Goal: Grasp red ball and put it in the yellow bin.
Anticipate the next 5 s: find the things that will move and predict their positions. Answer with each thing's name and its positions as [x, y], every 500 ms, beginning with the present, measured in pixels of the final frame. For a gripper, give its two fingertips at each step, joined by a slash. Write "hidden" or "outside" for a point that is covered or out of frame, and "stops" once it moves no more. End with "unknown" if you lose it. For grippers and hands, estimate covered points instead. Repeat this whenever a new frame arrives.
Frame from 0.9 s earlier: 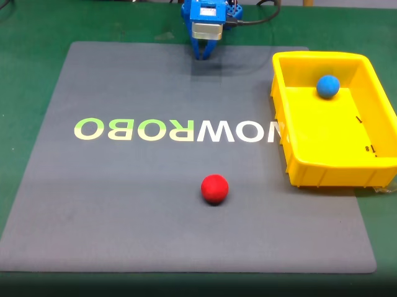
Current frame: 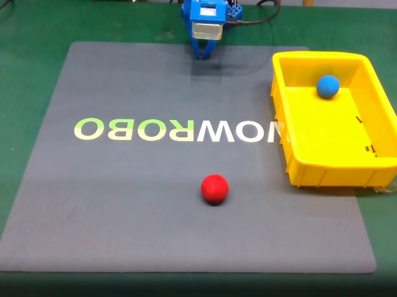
red ball: [215, 188] [215, 188] [215, 188] [215, 188] [215, 188] [215, 188] [215, 188] [213, 187] [208, 186] [203, 184] [254, 122]
blue gripper: [198, 59]/[204, 59] [202, 48]/[212, 48] [206, 36]/[219, 37] [208, 81]/[247, 79] [202, 130]/[259, 126] [193, 164]/[252, 158] [192, 192]/[254, 185] [192, 204]/[250, 199] [192, 205]/[231, 203] [192, 206]/[213, 208] [248, 143]/[266, 142]

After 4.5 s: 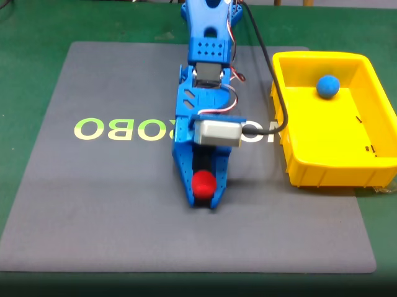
red ball: [203, 184] [254, 122] [304, 59] [330, 34] [341, 82] [349, 105] stops
blue gripper: [192, 206]/[213, 208] [248, 143]/[266, 142] [303, 79]/[320, 77] [336, 40]/[359, 34] [334, 40]/[368, 29] [320, 24]/[351, 14] [290, 22]/[313, 16] [256, 37]/[272, 34] [221, 53]/[230, 52] [207, 59]/[213, 59] [207, 59]/[213, 59]

